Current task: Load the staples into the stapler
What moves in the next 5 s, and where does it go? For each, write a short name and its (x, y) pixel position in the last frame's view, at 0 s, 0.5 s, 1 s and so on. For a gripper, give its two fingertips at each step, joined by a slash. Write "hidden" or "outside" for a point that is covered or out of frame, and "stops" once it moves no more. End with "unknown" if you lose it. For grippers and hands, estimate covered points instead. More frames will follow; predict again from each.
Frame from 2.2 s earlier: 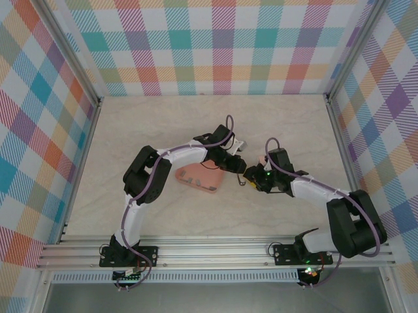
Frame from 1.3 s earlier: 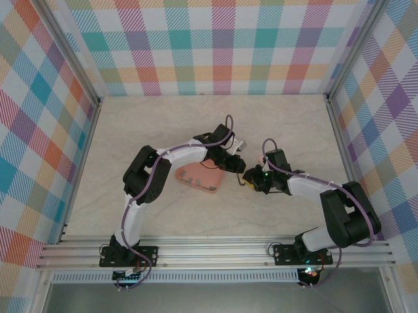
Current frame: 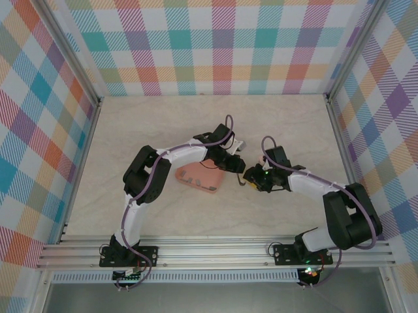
beige mini stapler: (241, 177) (241, 177) (241, 177) (241, 177) (241, 177) (241, 177) (241, 177) (246, 168) (251, 162) (250, 165) (251, 167)
robot's left gripper: (240, 171)/(244, 172) (239, 167)/(245, 168) (225, 148)/(234, 149) (205, 153)/(215, 153) (198, 154)/(208, 154) stops
robot's right gripper: (244, 178)/(249, 183) (245, 172)/(251, 177) (245, 166)/(253, 169) (240, 173)/(249, 172) (238, 176)/(247, 174) (238, 177)/(245, 176) (240, 178)/(244, 177) (247, 167)/(250, 166) (250, 162)/(253, 162) (250, 165)/(254, 164) (248, 167)/(256, 166)

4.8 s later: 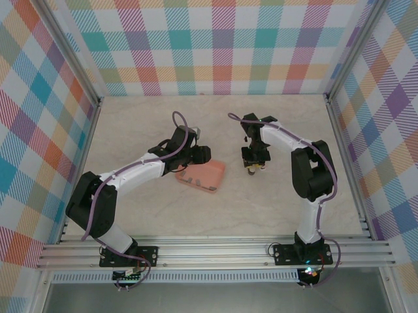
pink tray with staples: (201, 173) (201, 173) (201, 173) (201, 173) (209, 175) (217, 178) stops
robot's left gripper: (197, 154)/(207, 153) (181, 154)/(196, 151) (168, 159)/(184, 155) (176, 169)/(190, 165) (187, 177)/(200, 175) (195, 182)/(207, 182) (177, 162)/(194, 162) (133, 139)/(158, 135) (121, 149)/(145, 145) (123, 149)/(146, 145) (122, 154)/(145, 150)
robot's right gripper: (249, 167)/(255, 166) (244, 160)/(255, 160) (218, 173)/(230, 178) (224, 165)/(236, 171) (242, 153)/(253, 158) (251, 152)/(262, 157) (258, 144)/(272, 149) (269, 142)/(292, 144) (276, 146)/(299, 146) (277, 149)/(300, 150) (278, 150)/(299, 151)

